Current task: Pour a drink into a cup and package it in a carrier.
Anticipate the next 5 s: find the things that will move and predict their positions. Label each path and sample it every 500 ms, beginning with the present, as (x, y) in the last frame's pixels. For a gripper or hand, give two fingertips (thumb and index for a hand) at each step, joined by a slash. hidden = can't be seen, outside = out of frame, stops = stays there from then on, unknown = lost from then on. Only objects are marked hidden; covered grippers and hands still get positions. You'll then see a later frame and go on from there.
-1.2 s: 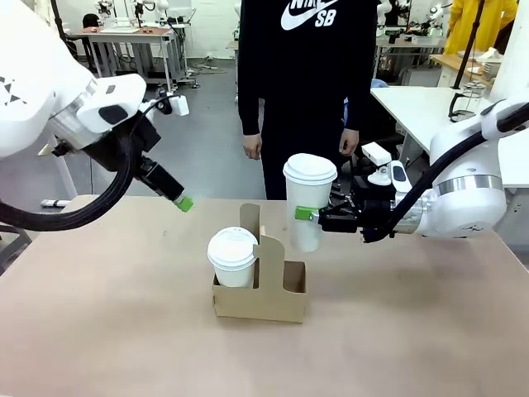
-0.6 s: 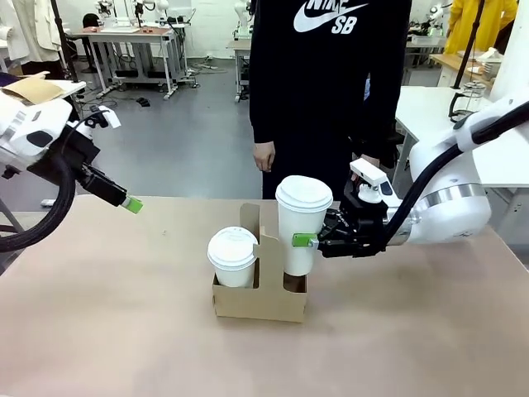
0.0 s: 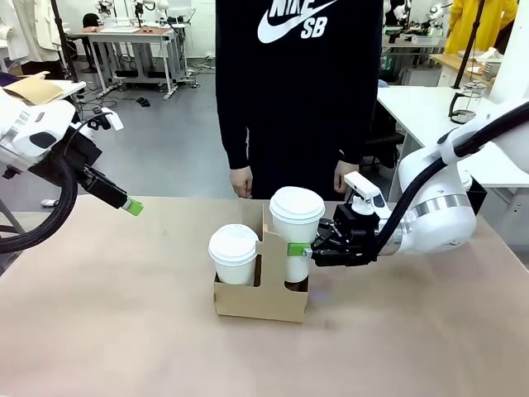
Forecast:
white lidded paper cup: (295, 233) (292, 235) (291, 242) (290, 252) (290, 261) (288, 267) stops
hand on the left: (250, 193)/(246, 198) (237, 196)/(232, 200) (242, 197)/(237, 201) (251, 197)/(246, 201) (258, 197)/(253, 201) (262, 197)/(257, 201) (264, 196)/(259, 200) (264, 196)/(259, 200) (272, 192)/(264, 195) (280, 187)/(271, 189) (289, 182)/(278, 183)
hand on the right: (336, 189)/(341, 193) (334, 194)/(339, 198) (339, 197)/(344, 200) (345, 198)/(351, 201) (350, 199)/(355, 202) (352, 198)/(355, 201) (355, 195)/(352, 199) stops
robot's right gripper: (274, 224)/(286, 245) (272, 225)/(284, 247) (270, 227)/(281, 251) (271, 249)/(280, 270) (274, 247)/(287, 272) (291, 245)/(302, 272) (330, 238)/(337, 261) (413, 225)/(409, 238) (439, 222)/(431, 232) stops

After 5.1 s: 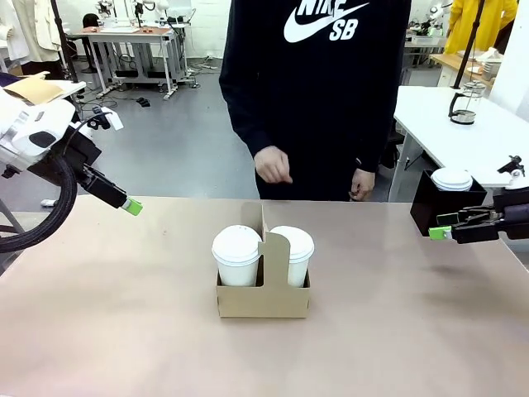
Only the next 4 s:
white lidded paper cup: (288, 267) (291, 266) (306, 223) (358, 172) (430, 134) (487, 103) hidden hidden hidden
white lidded paper cup: (238, 266) (241, 263) (262, 219) (321, 170) (400, 134) (464, 106) (474, 109) stops
brown cardboard cup carrier: (263, 271) (265, 269) (282, 227) (337, 177) (414, 138) (476, 108) (482, 111) stops
hand on the left: (291, 181)/(279, 182) (277, 201)/(266, 208) (294, 182)/(286, 187) (353, 135)/(346, 139) (434, 103)/(425, 106) (500, 78)/(494, 81) (483, 94)/(487, 97) (388, 152)/(379, 156) (379, 161)/(370, 163)
hand on the right: (353, 193)/(350, 197) (348, 177)/(347, 181) (342, 162)/(340, 167) outside outside outside outside outside outside

